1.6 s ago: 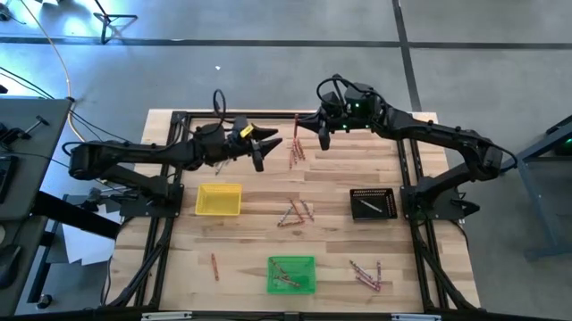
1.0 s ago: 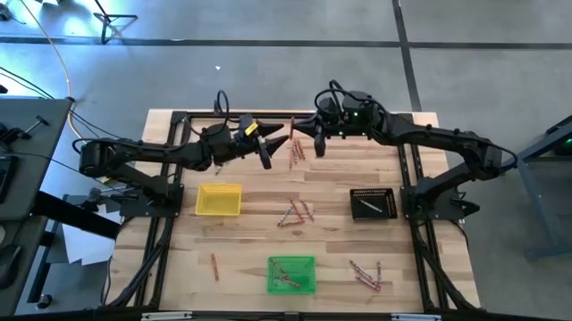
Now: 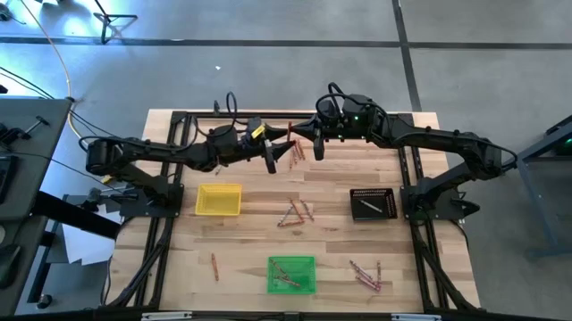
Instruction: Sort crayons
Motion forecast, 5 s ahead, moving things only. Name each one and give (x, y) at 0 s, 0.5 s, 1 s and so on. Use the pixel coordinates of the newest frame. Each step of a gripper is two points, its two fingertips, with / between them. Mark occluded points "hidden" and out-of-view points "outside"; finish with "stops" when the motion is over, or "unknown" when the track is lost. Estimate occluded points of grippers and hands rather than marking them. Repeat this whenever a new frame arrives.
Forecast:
orange crayon: (289, 133) (289, 133) (289, 134) (268, 133) hidden hidden hidden hidden hidden (215, 202) (215, 202)
robot's left gripper: (292, 131)/(296, 141) (294, 133)/(294, 133) (292, 133)/(292, 133) (239, 150)/(239, 150) (218, 181)/(218, 181) (212, 185)/(212, 185) (212, 187)/(212, 187) (212, 192)/(212, 193) (225, 192)/(225, 192) (223, 190)/(226, 194) (255, 182)/(259, 186)
robot's right gripper: (291, 129)/(291, 129) (292, 129)/(292, 129) (295, 129)/(296, 128) (314, 131)/(316, 127) (315, 129)/(318, 125) (316, 130)/(319, 128) (316, 142)/(320, 140) (308, 135)/(312, 134) (308, 138)/(312, 135) (310, 144)/(313, 141) (352, 141)/(356, 138)

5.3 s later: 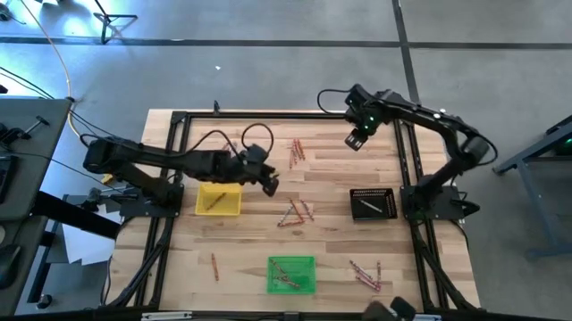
robot's left gripper: (276, 168)/(279, 171) (277, 148)/(280, 151) (277, 136)/(280, 139) (276, 130)/(279, 133) (276, 129)/(279, 132) (276, 130)/(279, 133) (276, 130)/(279, 133) (275, 128)/(278, 132) (266, 113)/(269, 116) (256, 102)/(260, 104) (260, 99)/(263, 102)
robot's right gripper: (357, 139)/(360, 135) (359, 139)/(362, 136) (360, 132)/(363, 129) (358, 122)/(361, 119) (360, 128)/(363, 125) (357, 128)/(360, 125) (359, 135)/(359, 135) (358, 130)/(359, 130) (364, 165)/(365, 165) (376, 198)/(377, 198) (377, 203)/(379, 203)

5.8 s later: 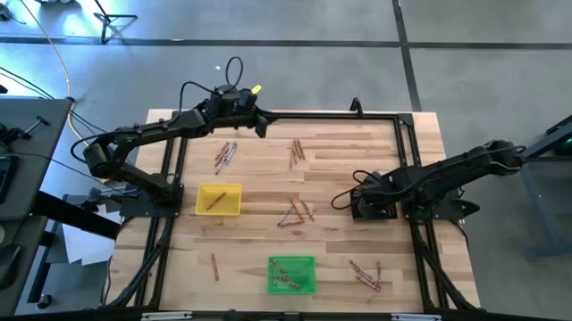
robot's left gripper: (277, 117)/(279, 120) (287, 147)/(289, 150) (273, 170)/(276, 173) (264, 191)/(267, 194) (259, 207)/(261, 212) (250, 207)/(252, 212) (245, 203)/(247, 209) (236, 205)/(238, 210) (229, 207)/(231, 213) (229, 209)/(230, 215) (227, 214)/(228, 219)
robot's right gripper: (373, 205)/(377, 202) (364, 195)/(367, 191) (335, 193)/(338, 190) (314, 211)/(317, 208) (307, 216)/(311, 212) (307, 212)/(311, 208) (308, 211)/(309, 211) (288, 222)/(288, 222) (296, 270)/(296, 270) (296, 274)/(296, 274) (297, 273)/(299, 266)

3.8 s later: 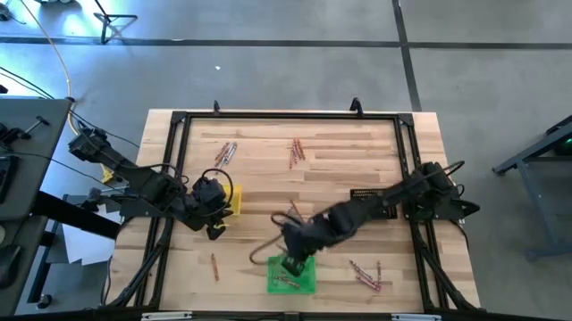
robot's left gripper: (231, 206)/(233, 212) (229, 208)/(231, 213) (228, 211)/(229, 217) (214, 220)/(216, 226) (205, 236)/(209, 239) (209, 268)/(214, 271) (212, 270)/(218, 271) (214, 265)/(215, 265) (227, 255)/(227, 255) (226, 195)/(226, 195) (222, 191)/(223, 191)
robot's right gripper: (291, 253)/(291, 253) (297, 277)/(297, 277) (296, 273)/(298, 269) (304, 265)/(307, 258) (332, 237)/(334, 230) (341, 219)/(342, 212) (340, 216)/(341, 209) (339, 208)/(338, 201) (345, 176)/(346, 168) (334, 145)/(338, 139) (332, 139)/(336, 133)

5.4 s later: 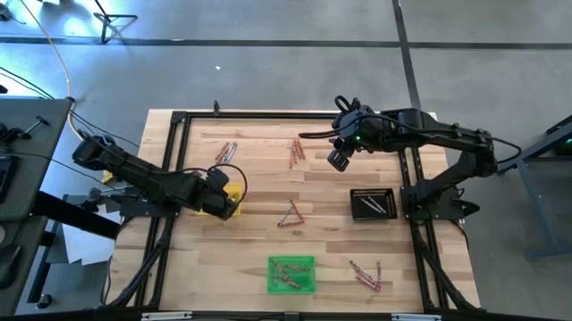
gray crayon: (222, 164) (222, 164) (222, 164) (222, 164) hidden hidden hidden (224, 160) (233, 147) (244, 132) (262, 125)
gray crayon: (231, 153) hidden hidden hidden hidden hidden hidden hidden hidden (272, 151) (285, 150)
gray crayon: (229, 152) hidden hidden hidden hidden hidden hidden hidden hidden (248, 153) (251, 153)
robot's left gripper: (221, 190)/(225, 193) (219, 167)/(223, 169) (220, 153)/(223, 154) (221, 160)/(223, 162) (219, 162)/(222, 164) (218, 168)/(221, 170) (221, 164)/(224, 165) (219, 168)/(221, 170) (219, 169)/(219, 169) (243, 135)/(243, 135) (262, 130)/(262, 130)
robot's right gripper: (331, 140)/(336, 134) (331, 140)/(335, 134) (334, 130)/(338, 124) (339, 118)/(344, 113) (344, 113)/(349, 108) (344, 113)/(349, 108) (344, 113)/(349, 108) (343, 115)/(348, 111) (343, 115)/(348, 111) (328, 126)/(333, 122) (318, 121)/(322, 116)

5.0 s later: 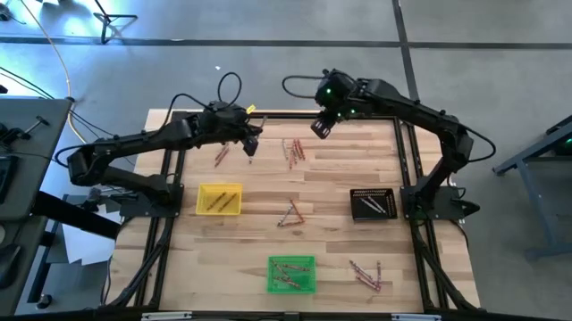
gray crayon: (262, 125) (272, 122) (288, 123) (294, 124) (294, 125) (294, 126) (294, 126) (304, 119) hidden hidden hidden
robot's left gripper: (262, 130)/(262, 130) (271, 125)/(271, 125) (293, 123)/(293, 123) (295, 125)/(295, 125) (296, 127)/(296, 127) (295, 127)/(295, 127) (295, 128)/(295, 128) (293, 124)/(295, 127) stops
robot's right gripper: (318, 121)/(322, 116) (303, 121)/(306, 117) (302, 114)/(304, 111) (299, 120)/(302, 117) (296, 123)/(299, 120) (293, 123)/(295, 121) (292, 120)/(292, 119) (302, 113)/(302, 113) (352, 169)/(352, 169) (368, 195)/(368, 195) (366, 201)/(372, 199)

